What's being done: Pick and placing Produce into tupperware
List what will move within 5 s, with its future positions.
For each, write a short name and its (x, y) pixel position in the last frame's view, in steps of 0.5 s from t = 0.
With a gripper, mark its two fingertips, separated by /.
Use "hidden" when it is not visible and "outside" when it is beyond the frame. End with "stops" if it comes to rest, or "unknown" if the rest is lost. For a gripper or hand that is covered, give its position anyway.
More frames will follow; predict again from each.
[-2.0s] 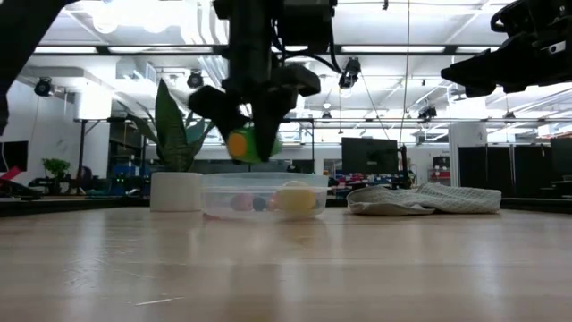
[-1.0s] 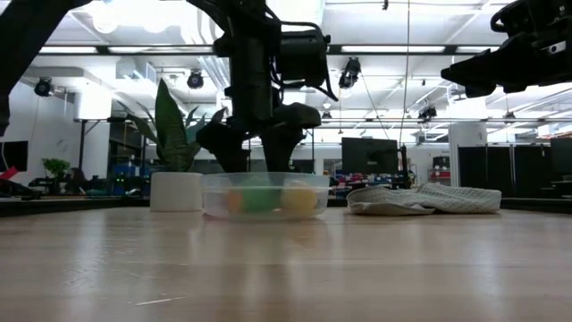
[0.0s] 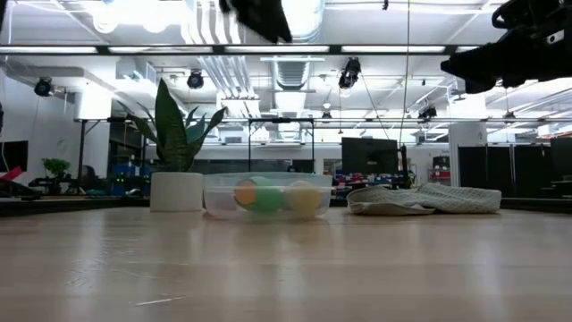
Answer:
green toy vegetable with orange end: (259, 195) (259, 195) (259, 195) (259, 195) (259, 195) (259, 195) (258, 195) (252, 196) (243, 196) stops
yellow toy lemon: (302, 199) (302, 199) (302, 199) (302, 199) (302, 199) (302, 199) (301, 199) (295, 199) (290, 199) stops
robot's left gripper: (274, 37)/(285, 36) outside (261, 45)/(255, 67) (251, 111)/(233, 126) (233, 159)/(207, 168) (227, 176)/(201, 182) (228, 186)/(201, 191) (228, 195)/(200, 200) (229, 203)/(200, 206) (230, 202)/(204, 205) (222, 203)/(211, 204)
robot's right gripper: (447, 66)/(441, 70) (447, 35)/(441, 40) (447, 18)/(441, 23) (441, 30)/(435, 34) (432, 46)/(427, 49) (431, 43)/(427, 46) stops

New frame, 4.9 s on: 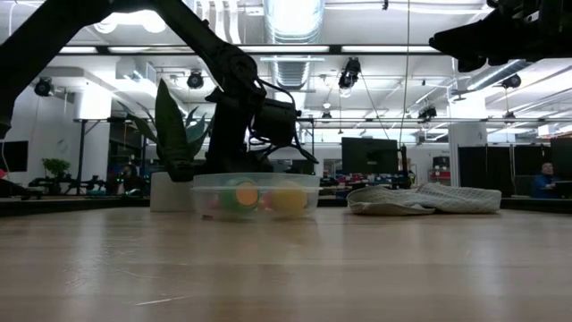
red toy strawberry: (215, 202) (216, 199) (229, 172) (248, 155) (256, 162) (260, 186) (261, 201) stops
robot's left gripper: (222, 203)/(210, 204) (226, 195)/(216, 197) (234, 172)/(224, 175) (253, 150)/(243, 154) (263, 161)/(252, 165) (267, 171)/(250, 178) (279, 147)/(259, 158) (275, 160)/(255, 167) (269, 187)/(248, 193) (279, 196)/(258, 202) (279, 197)/(260, 203)

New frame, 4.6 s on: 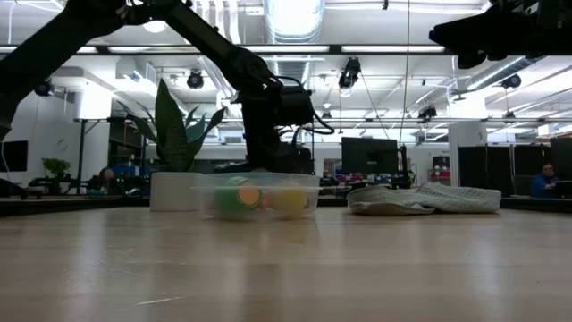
small dark red toy fruit: hidden hidden hidden hidden hidden hidden (282, 156) (282, 122) (264, 155) (265, 190) (267, 199)
robot's left gripper: (279, 196)/(258, 203) (276, 198)/(259, 203) (269, 200)/(262, 203) (266, 201)/(261, 202) (265, 200)/(264, 200) (272, 186)/(272, 186) (282, 150)/(282, 150) (291, 104)/(290, 104) (259, 150)/(259, 150) (263, 161)/(259, 164) (316, 118)/(316, 120)

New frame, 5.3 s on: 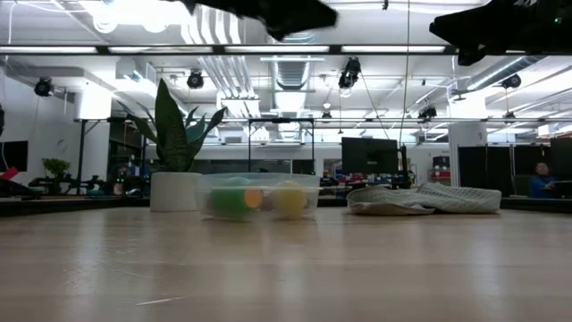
robot's left gripper: (334, 18)/(335, 13) outside outside (139, 43)/(139, 43) (144, 88)/(144, 88) (145, 90)/(145, 90) (146, 91)/(146, 91) (147, 93)/(147, 93) (145, 93)/(145, 93) (138, 86)/(138, 86) (138, 82)/(138, 82)
robot's right gripper: (431, 26)/(428, 29) (431, 26)/(428, 29) (431, 26)/(428, 29) (431, 26)/(428, 30) (431, 26)/(428, 30) (435, 21)/(431, 26) (435, 51)/(435, 51) (451, 64)/(451, 64) (455, 79)/(455, 79) stops

